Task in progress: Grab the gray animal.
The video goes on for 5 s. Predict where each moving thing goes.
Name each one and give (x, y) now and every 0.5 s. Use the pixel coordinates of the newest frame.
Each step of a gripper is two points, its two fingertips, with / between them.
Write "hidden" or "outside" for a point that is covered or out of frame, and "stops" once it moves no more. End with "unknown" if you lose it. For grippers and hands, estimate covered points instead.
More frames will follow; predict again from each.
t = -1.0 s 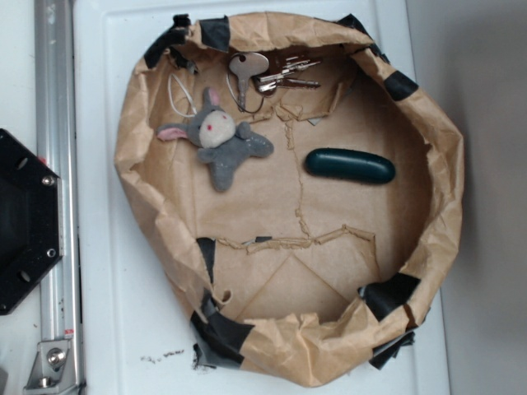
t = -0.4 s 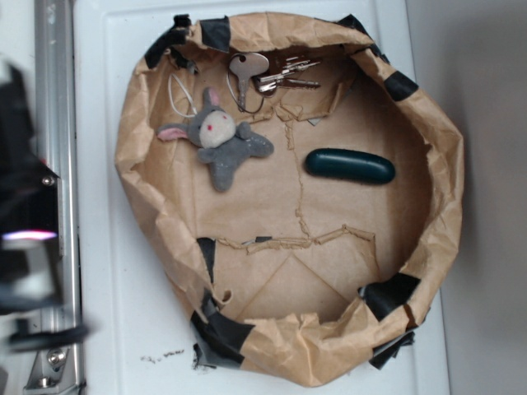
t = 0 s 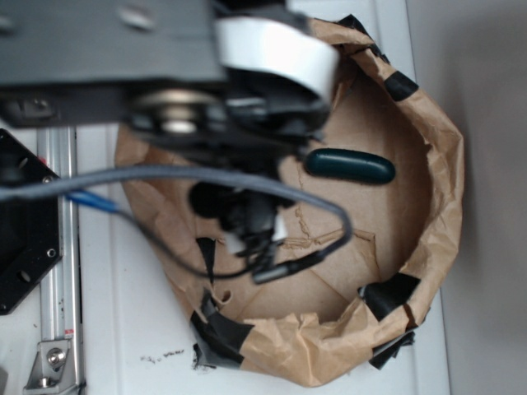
gray plush animal: hidden (223, 145) (226, 150) (230, 160) (237, 181) (237, 181) (237, 181) (238, 181) (240, 183) (231, 212) (255, 196)
robot's right gripper: (191, 124)/(221, 236) (251, 121)/(272, 202) (250, 134)/(264, 201) (244, 159)/(256, 207) (307, 180)/(315, 207) (268, 155)/(282, 209) (205, 115)/(276, 173) (231, 162)/(294, 204) (239, 186)/(288, 231) (260, 203)/(291, 253) (350, 252)/(362, 282)

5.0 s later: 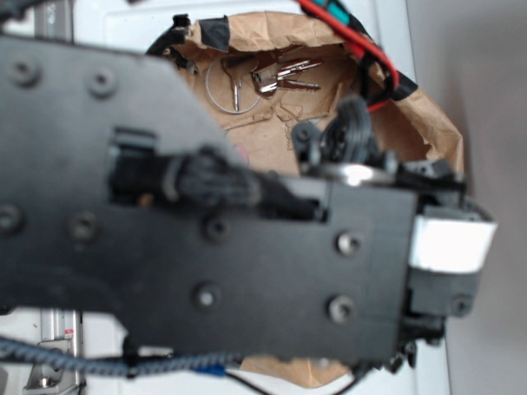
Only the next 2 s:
gray plush animal: (255, 196) (254, 196) (245, 202) (246, 206) (283, 213)
robot's right gripper: (350, 252)/(362, 282) (313, 174)/(310, 231) (270, 142)/(247, 227) (267, 174)/(240, 242) (273, 182)/(257, 232)

